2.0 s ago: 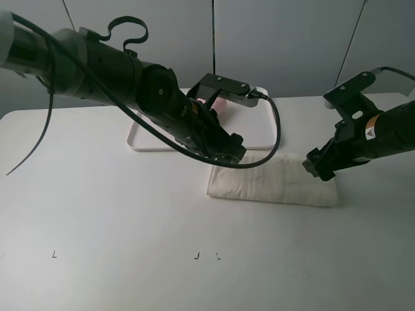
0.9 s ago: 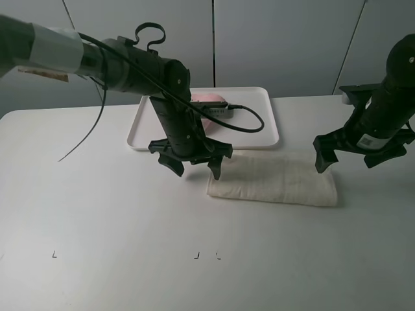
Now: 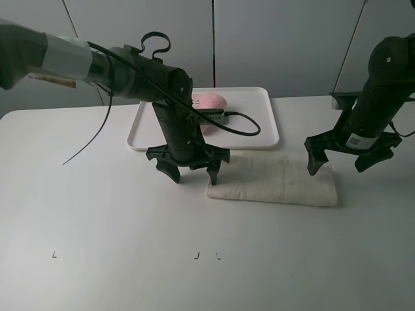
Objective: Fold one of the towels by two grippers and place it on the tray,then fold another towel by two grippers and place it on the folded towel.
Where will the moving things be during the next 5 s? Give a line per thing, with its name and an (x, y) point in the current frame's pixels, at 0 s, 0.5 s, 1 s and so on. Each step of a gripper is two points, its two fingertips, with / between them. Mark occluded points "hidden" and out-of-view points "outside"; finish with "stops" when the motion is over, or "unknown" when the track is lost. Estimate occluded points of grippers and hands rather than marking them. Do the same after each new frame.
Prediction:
cream towel: (272, 178) (272, 178) (272, 178) (272, 177) (272, 177) (272, 176) (261, 174) (247, 174) (241, 175) stops
left gripper: (177, 183)/(213, 185) (176, 183)/(213, 186) (176, 183)/(213, 186) (176, 184)/(213, 186) (176, 184)/(213, 186) (176, 184)/(213, 186) (175, 184)/(212, 186) (175, 184)/(212, 186) (175, 184)/(211, 186) (176, 184)/(212, 186) (178, 166)/(215, 167)
right gripper: (312, 175)/(359, 172) (309, 187)/(354, 182) (312, 185)/(340, 183) (312, 185)/(330, 182) (312, 185)/(320, 180) (314, 179)/(322, 174) (291, 164)/(298, 161) (263, 151)/(269, 151) (247, 153)/(253, 154) (243, 160)/(249, 161) (241, 163)/(247, 164)

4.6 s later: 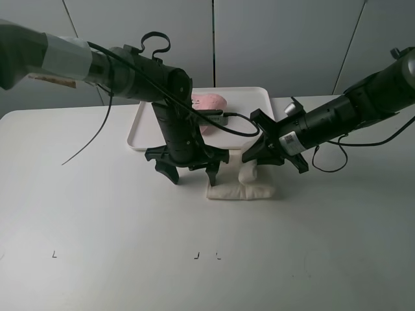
cream towel: (239, 175) (239, 174) (236, 174) (235, 172) (235, 172) (235, 172) (234, 171) (235, 170) (236, 167) (220, 130) (192, 58)
left gripper: (176, 184)/(213, 186) (179, 162)/(216, 162) (180, 137)/(218, 135) (180, 130)/(216, 128) (180, 130)/(216, 129) (181, 132)/(217, 130) (181, 133)/(218, 132) (174, 135)/(210, 137) (148, 144)/(186, 150) (133, 146)/(172, 153) (131, 144)/(171, 151)
right gripper: (243, 161)/(248, 163) (241, 163)/(247, 164) (236, 160)/(242, 163) (224, 138)/(242, 159) (230, 144)/(251, 165) (240, 156)/(262, 174) (247, 169)/(261, 178) (249, 173)/(256, 174) (250, 167)/(256, 168) (231, 123)/(238, 124) (200, 49)/(206, 52)

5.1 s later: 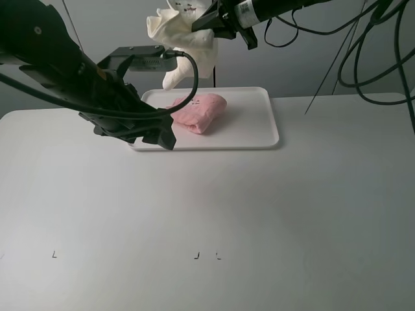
cream towel: (184, 39) (185, 61) (186, 82) (187, 100) stops
left gripper: (132, 143)/(171, 150) (132, 143)/(172, 150) (133, 144)/(172, 150) (133, 144)/(172, 150) (124, 145)/(157, 149) (84, 149)/(103, 148) (13, 148)/(32, 146) outside outside outside outside
right gripper: (192, 29)/(198, 32) (192, 51)/(203, 59) (191, 72)/(208, 85) (196, 85)/(218, 97) (228, 73)/(260, 68) (291, 92)/(325, 83) (377, 129)/(412, 128) outside outside outside outside

